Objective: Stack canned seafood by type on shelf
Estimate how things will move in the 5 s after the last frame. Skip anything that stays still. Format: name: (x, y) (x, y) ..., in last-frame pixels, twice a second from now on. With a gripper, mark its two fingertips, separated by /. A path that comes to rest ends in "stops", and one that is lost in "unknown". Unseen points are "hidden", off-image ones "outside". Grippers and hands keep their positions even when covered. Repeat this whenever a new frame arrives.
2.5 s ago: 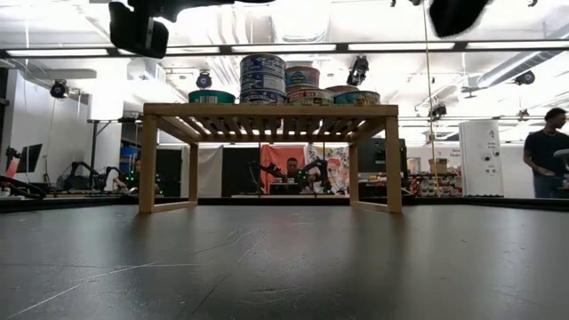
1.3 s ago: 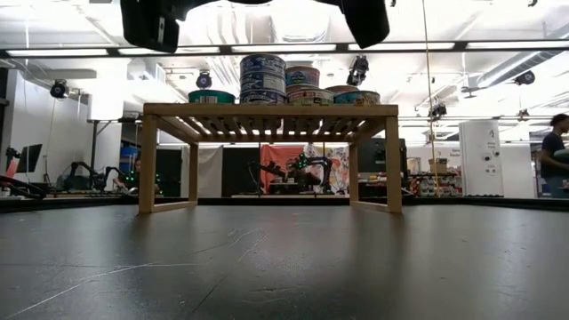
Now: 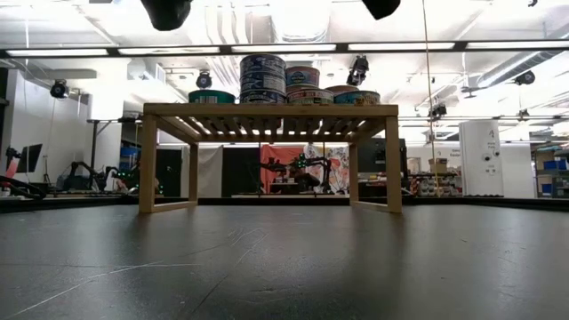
pink and blue seafood can: hidden hidden (327, 3) (341, 52) (343, 61) (344, 69) stops
left gripper: outside (234, 2)/(242, 0) (212, 42)/(224, 4) (210, 45)/(223, 8) (209, 50)/(224, 14) (208, 54)/(225, 20) stops
right gripper: outside outside (343, 2)/(325, 0) (348, 56)/(343, 45) (350, 66)/(345, 56) (350, 76)/(345, 65) stops

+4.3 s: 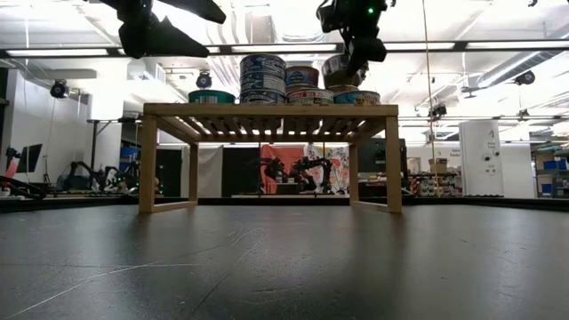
left gripper: (208, 54)/(225, 20) (208, 54)/(225, 20) (208, 54)/(225, 20) (208, 54)/(225, 20) (208, 55)/(225, 20) (216, 54)/(234, 20) (237, 52)/(255, 20) (258, 49)/(277, 20) (276, 45)/(291, 19) (280, 35)/(289, 9) (263, 17)/(267, 1)
right gripper: (349, 76)/(345, 68) (349, 77)/(345, 68) (348, 79)/(345, 70) (348, 80)/(345, 70) (348, 67)/(349, 44) (344, 48)/(353, 12) (338, 51)/(355, 16) (331, 53)/(356, 20) (329, 42)/(359, 13) (333, 35)/(364, 9) (340, 26)/(369, 5)

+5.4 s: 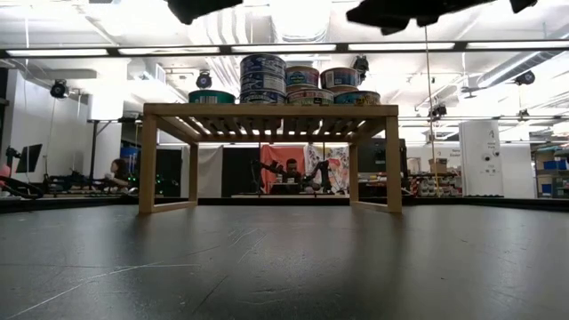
left gripper: (243, 1)/(244, 0) (190, 0)/(178, 0) (163, 11)/(146, 0) (146, 27)/(126, 1) (145, 46)/(127, 15) (149, 58)/(133, 29) (150, 64)/(134, 34) (152, 69)/(136, 39) (154, 76)/(138, 47) (155, 82)/(140, 55) (156, 89)/(143, 64)
right gripper: (346, 15)/(373, 0) (393, 1)/(415, 0) (446, 0)/(464, 0) (468, 5)/(483, 0) (461, 21)/(474, 11) (456, 34)/(468, 24) (455, 39)/(466, 30) (454, 45)/(464, 36) stops

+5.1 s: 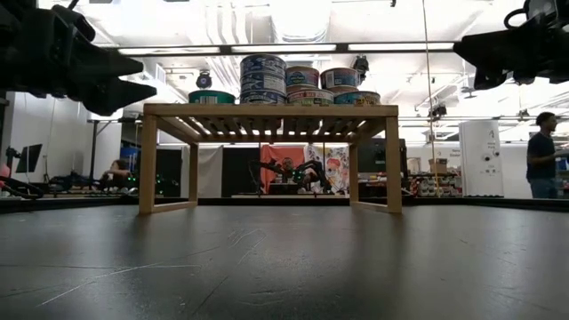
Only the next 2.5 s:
left gripper: (156, 91)/(143, 67) (158, 96)/(144, 74) (159, 100)/(145, 79) (160, 103)/(146, 83) stops

